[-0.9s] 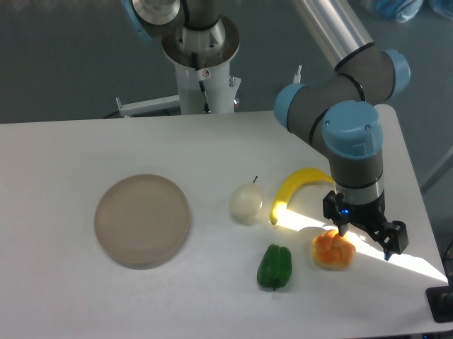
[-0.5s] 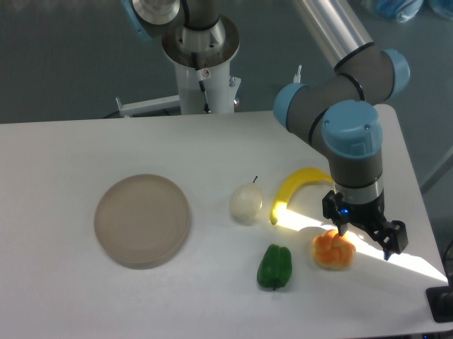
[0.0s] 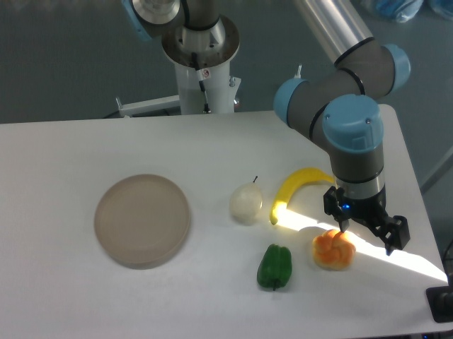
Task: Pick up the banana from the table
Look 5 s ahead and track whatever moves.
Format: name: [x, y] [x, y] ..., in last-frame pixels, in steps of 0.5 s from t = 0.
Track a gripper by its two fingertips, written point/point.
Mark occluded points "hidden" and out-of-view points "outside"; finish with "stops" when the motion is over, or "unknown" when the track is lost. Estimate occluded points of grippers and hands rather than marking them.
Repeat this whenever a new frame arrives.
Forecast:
yellow banana: [294, 186] [294, 186] [294, 186] [294, 186] [294, 186] [294, 186] [298, 186] [307, 187] [313, 187] [317, 185] [320, 183]
gripper: [389, 251]/[347, 230] [410, 214]/[367, 196] [397, 179]/[361, 159] [346, 183]/[313, 165] [323, 186]/[292, 167] [313, 196]/[285, 176] [301, 191]/[291, 183] [301, 189]/[297, 186] [332, 183]/[327, 180] [359, 197]/[353, 194] [331, 187]/[325, 185]

